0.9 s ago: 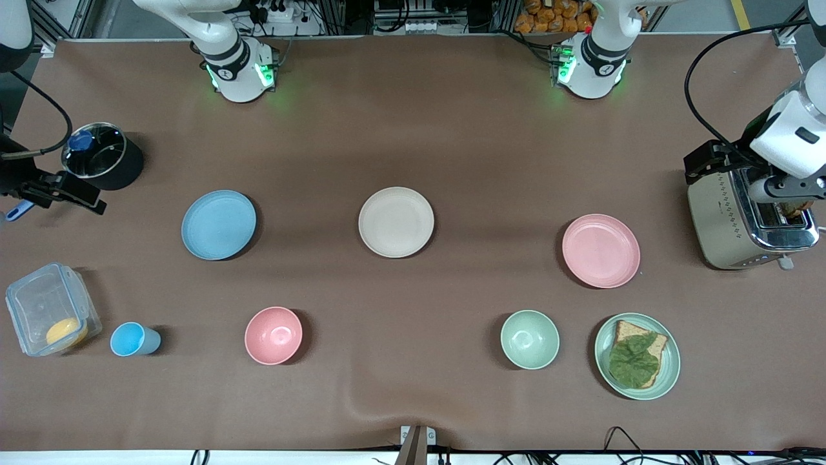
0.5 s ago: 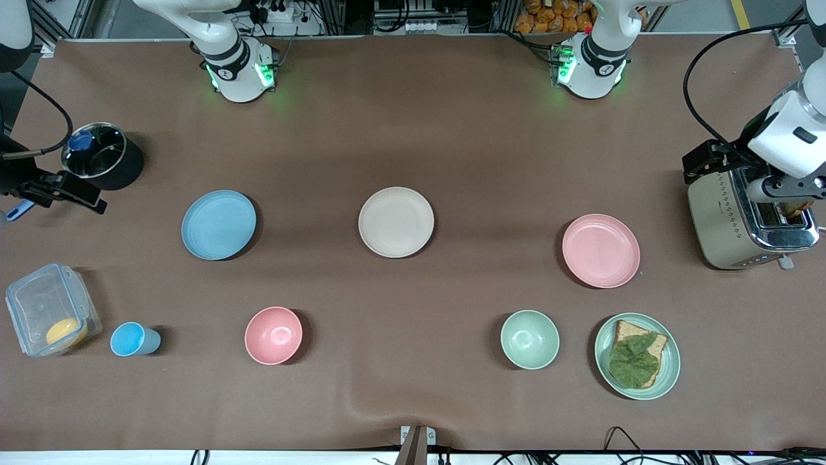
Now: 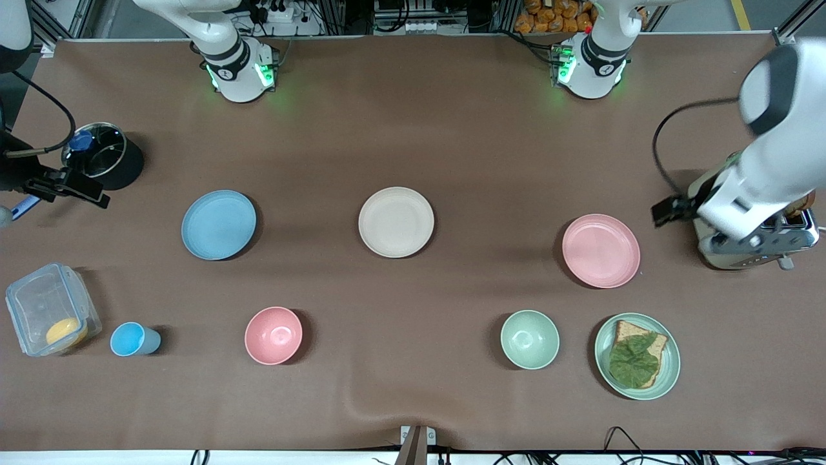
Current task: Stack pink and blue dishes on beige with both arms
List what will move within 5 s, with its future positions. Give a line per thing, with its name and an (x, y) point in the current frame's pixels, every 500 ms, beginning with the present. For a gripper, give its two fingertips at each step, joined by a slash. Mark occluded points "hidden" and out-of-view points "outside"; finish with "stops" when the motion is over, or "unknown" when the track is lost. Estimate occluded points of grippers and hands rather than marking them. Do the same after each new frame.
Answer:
pink plate: (600, 251) (600, 251) (600, 251) (600, 251) (600, 252) (584, 258) (526, 257) (445, 230) (402, 217) (395, 217) (395, 219)
blue plate: (218, 225) (218, 225) (218, 225) (218, 225) (218, 225) (218, 225) (218, 225) (221, 231) (214, 232) (228, 229) (251, 226)
robot's left gripper: (658, 224)/(706, 222) (629, 252)/(665, 248) (618, 252)/(649, 247) (623, 251)/(644, 247) (631, 250)/(636, 249) (630, 253)/(632, 253) (569, 255)/(571, 255) (480, 224)/(482, 224) (433, 210)/(435, 209) stops
robot's right gripper: (57, 198)/(106, 204) (68, 195)/(113, 202) (92, 215)/(132, 219) (125, 224)/(160, 223) (143, 230)/(173, 227) (165, 234)/(192, 231) (177, 234)/(197, 232) (189, 234)/(190, 233) (180, 232)/(181, 232) (177, 230)/(178, 230) (208, 225)/(209, 225)

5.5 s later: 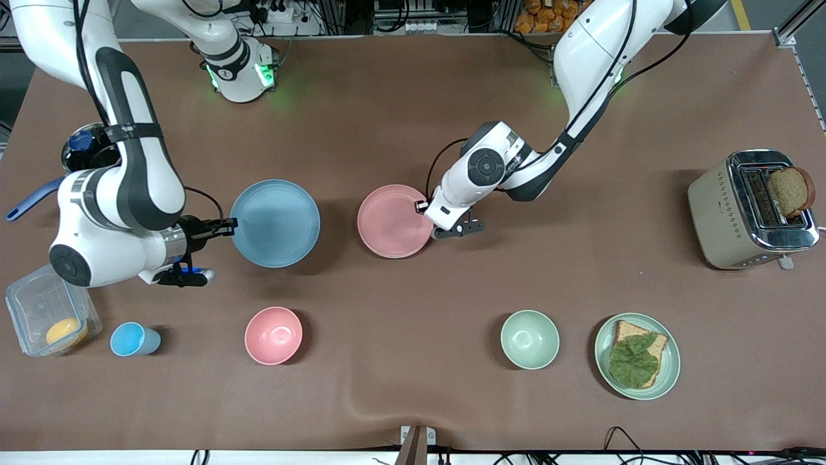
blue plate: (275, 223) (301, 219) (356, 211) (388, 205) (392, 208) (393, 213) stops
robot's left gripper: (426, 212)/(431, 211) (425, 226)/(454, 221) (560, 241)/(599, 225) (658, 209)/(708, 194) (672, 193)/(728, 183) (680, 190)/(738, 183) (691, 169)/(752, 160) (707, 165)/(763, 154) (714, 168)/(770, 159) (709, 175)/(762, 166) (710, 175)/(763, 166)
robot's right gripper: (234, 221)/(236, 221) (260, 215)/(261, 215) (317, 205)/(319, 205) (352, 200)/(353, 200) (356, 203)/(357, 203) (357, 207)/(358, 207) (355, 210)/(359, 210) (341, 220)/(370, 223) (271, 237)/(306, 242) (191, 242)/(229, 247) (125, 234)/(165, 241)

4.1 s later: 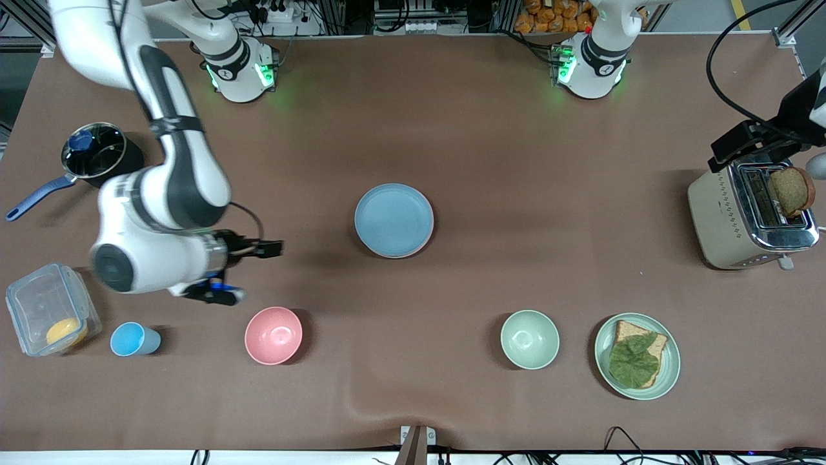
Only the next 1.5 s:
robot's right gripper: (246, 240)/(281, 244) (178, 243)/(217, 248) (102, 223)/(144, 231) (49, 189)/(96, 196)

